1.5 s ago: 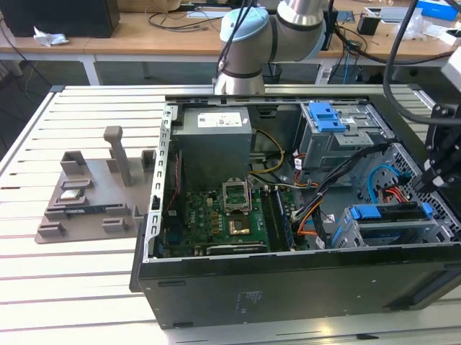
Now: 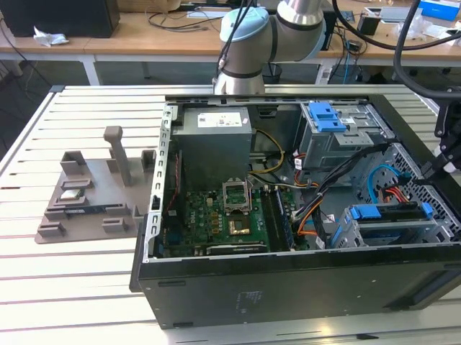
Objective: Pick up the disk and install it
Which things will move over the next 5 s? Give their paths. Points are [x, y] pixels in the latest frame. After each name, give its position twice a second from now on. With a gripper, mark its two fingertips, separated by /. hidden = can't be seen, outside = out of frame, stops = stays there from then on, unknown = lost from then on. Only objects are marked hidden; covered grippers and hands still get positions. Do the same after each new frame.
blue SATA cable: [383, 179] [383, 179] [383, 179] [383, 179] [383, 179] [382, 179] [381, 181] [379, 185] stops
gripper: [432, 175]/[433, 175] [428, 169]/[436, 182] [415, 170]/[422, 182] [407, 168]/[414, 180] [403, 173]/[410, 185] [405, 175]/[409, 183] [406, 178]/[408, 182] [407, 188]/[409, 192] [403, 194]/[405, 198] stops

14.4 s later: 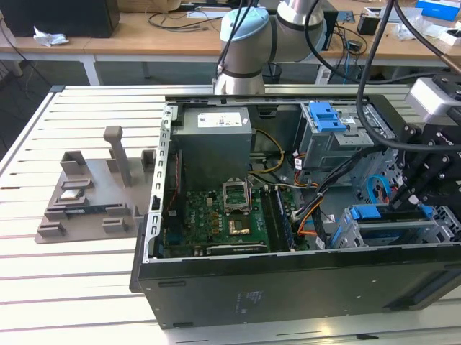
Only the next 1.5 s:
gripper: [398, 203]/[400, 206] [398, 200]/[403, 207] [409, 184]/[415, 192] [418, 180]/[418, 180]

